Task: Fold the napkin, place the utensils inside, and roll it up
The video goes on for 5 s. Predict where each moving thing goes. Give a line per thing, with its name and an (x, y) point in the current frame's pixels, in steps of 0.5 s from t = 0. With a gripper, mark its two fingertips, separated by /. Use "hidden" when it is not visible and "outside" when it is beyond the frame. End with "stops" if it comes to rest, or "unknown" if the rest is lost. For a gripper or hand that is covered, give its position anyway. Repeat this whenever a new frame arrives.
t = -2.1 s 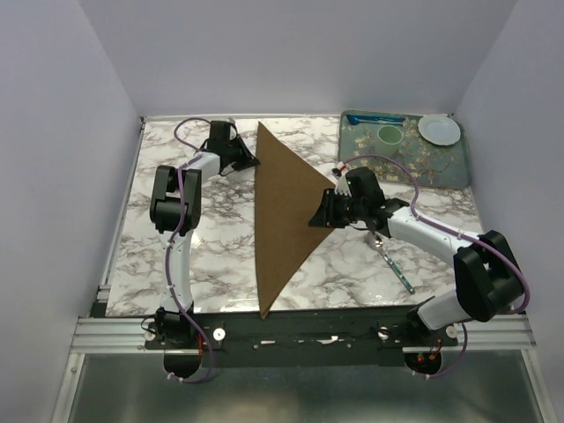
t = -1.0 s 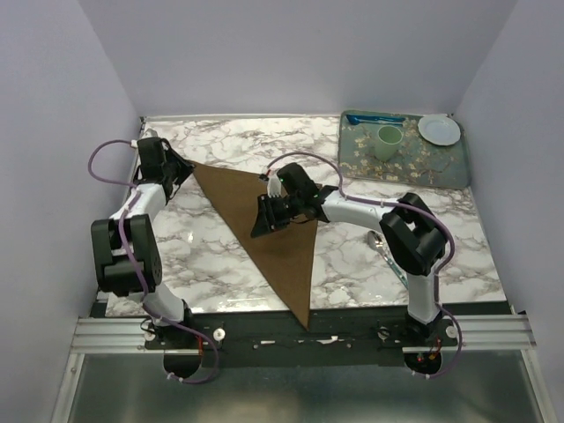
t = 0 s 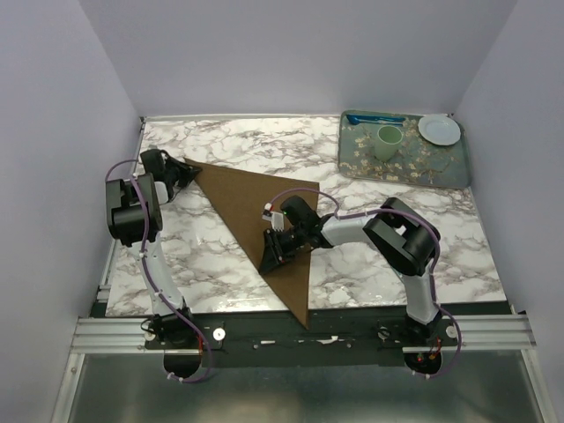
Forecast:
robot's left gripper: (198, 168)/(198, 168) (189, 153)/(189, 153) (186, 158)/(186, 158) (181, 158)/(183, 154) (219, 172)/(223, 168) (238, 182)/(242, 178) (236, 187)/(239, 182) (229, 179)/(236, 170) (278, 167)/(294, 163) (291, 204)/(306, 207) (294, 212)/(307, 216)
robot's right gripper: (260, 272)/(263, 271) (259, 274)/(263, 274) (261, 274)/(264, 273) (276, 292)/(280, 291) (275, 271)/(279, 271) (291, 268)/(295, 266) (301, 286)/(305, 285) (304, 253)/(323, 252) (377, 223)/(392, 246) (382, 231)/(402, 248) (371, 241)/(385, 253)

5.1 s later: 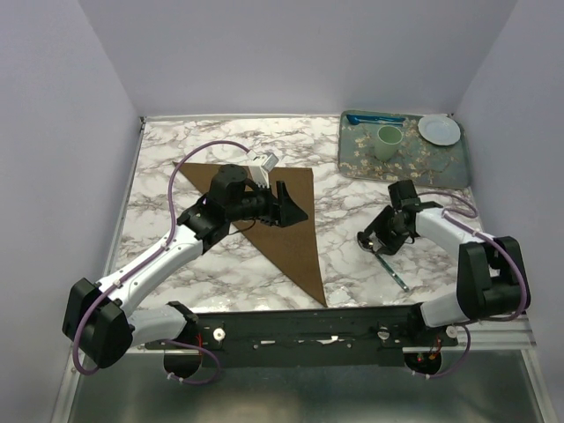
spoon with teal handle: (382, 261) (370, 256) (370, 256) (365, 260) (336, 212) (278, 202) (251, 208) (241, 214) (239, 218) stops
robot's left gripper: (295, 212)/(308, 216) (294, 214)/(306, 217) (295, 212)/(307, 215) (269, 199)/(284, 198) (223, 199)/(242, 188) (186, 208)/(203, 189) (186, 207)/(203, 189) (189, 207)/(206, 188) stops
robot's right gripper: (365, 239)/(377, 251) (362, 234)/(380, 249) (356, 252)/(382, 256) (358, 254)/(365, 255) (345, 211)/(345, 211) (266, 191)/(266, 191) (245, 205)/(245, 205) (234, 211)/(234, 211) (235, 217)/(235, 217) stops

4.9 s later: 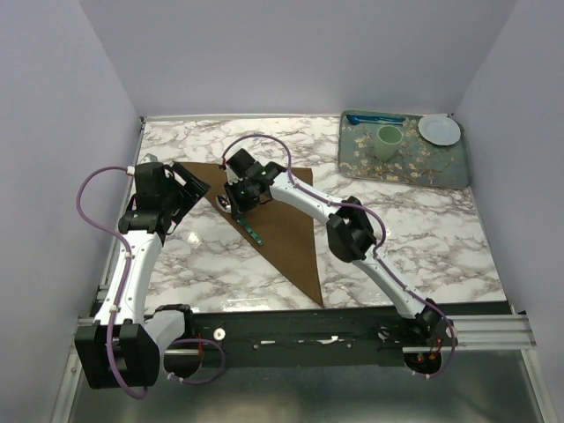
robot's left gripper: (191, 204)/(208, 186) (193, 202)/(210, 185) (193, 202)/(209, 185) (195, 202)/(210, 184) (185, 196)/(195, 177) (178, 175)/(183, 164) (179, 170)/(182, 163) (181, 163)/(181, 163) (212, 155)/(212, 155) (246, 184)/(246, 184) (252, 209)/(252, 209)
robot's right gripper: (234, 218)/(236, 217) (236, 216)/(239, 215) (237, 216)/(241, 214) (239, 214)/(240, 214) (231, 206)/(246, 199) (278, 190)/(294, 182) (283, 201)/(298, 194) (283, 200)/(299, 193) (282, 217)/(297, 212) (284, 226)/(299, 223) (287, 228)/(302, 227)

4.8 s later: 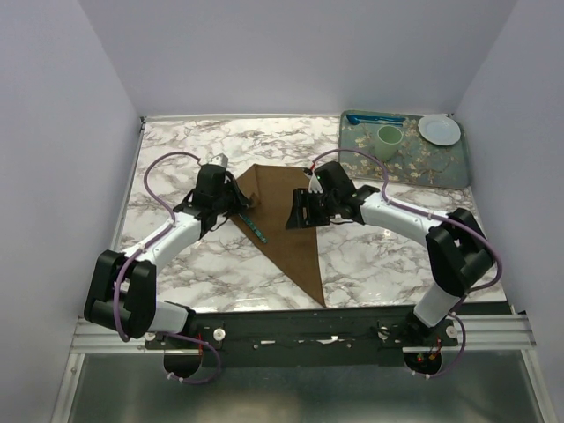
robot's left gripper: (250, 202)/(250, 202) (254, 217)/(254, 217) (257, 226)/(257, 226) (256, 231)/(257, 231) (258, 215)/(261, 214) (261, 236)/(261, 236) (277, 235)/(290, 236) (304, 292)/(315, 312) (316, 288)/(321, 304) (317, 290)/(317, 290) (293, 223)/(293, 223)
robot's right gripper: (287, 227)/(302, 226) (286, 228)/(300, 227) (285, 229)/(300, 228) (286, 229)/(300, 229) (286, 231)/(300, 231) (287, 234)/(302, 234) (321, 217)/(338, 218) (366, 213)/(386, 215) (369, 221)/(389, 222) (367, 223)/(387, 224) (349, 217)/(369, 219)

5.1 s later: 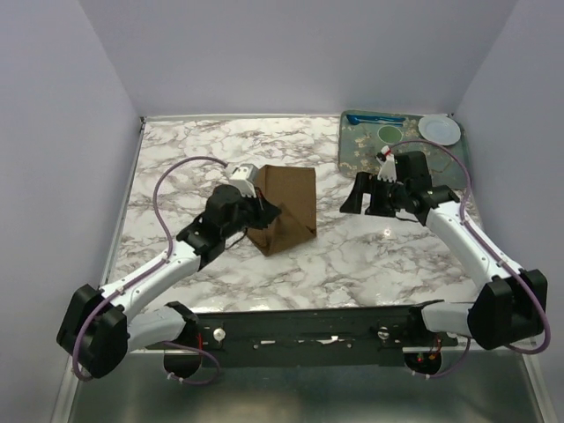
robot's left gripper: (280, 210)/(280, 210) (245, 194)/(245, 194) (234, 195)/(234, 195) (225, 199)/(225, 199) (221, 198)/(221, 198) (215, 197)/(220, 192) (228, 193)/(231, 191) (225, 201)/(227, 199) (223, 198)/(226, 196) (223, 198)/(226, 195) (222, 194)/(228, 189)
robot's right gripper: (343, 209)/(365, 212) (326, 200)/(347, 201) (308, 203)/(326, 203) (291, 206)/(300, 205) (284, 211)/(290, 211) (283, 211)/(289, 210) (283, 210)/(290, 209) (290, 209)/(297, 208) (286, 191)/(302, 189) (290, 209)/(302, 208) (289, 203)/(300, 202)

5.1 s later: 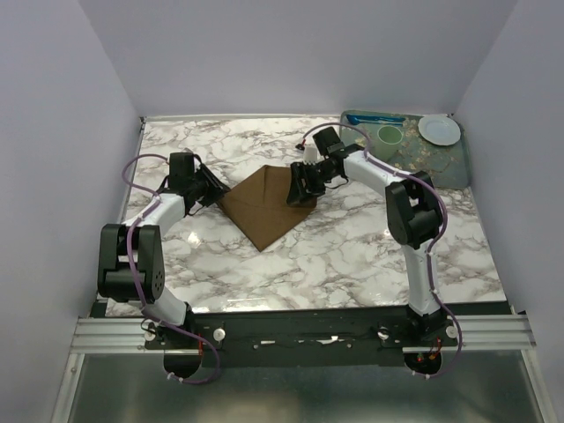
robot's left gripper: (223, 194)/(229, 189) (224, 200)/(229, 195) (228, 184)/(233, 180) (229, 196)/(234, 193) (212, 186)/(220, 179) (182, 210)/(188, 201) (178, 220)/(182, 210) (184, 223)/(189, 213) (199, 228)/(205, 218) (210, 227)/(218, 210) (221, 224)/(228, 208)
robot's right gripper: (288, 202)/(300, 202) (294, 212)/(305, 213) (293, 202)/(304, 203) (297, 212)/(308, 213) (293, 202)/(314, 196) (245, 226)/(259, 211) (242, 233)/(251, 221) (246, 234)/(252, 226) (249, 232)/(252, 228) (252, 230)/(252, 230) (254, 228)/(254, 228)

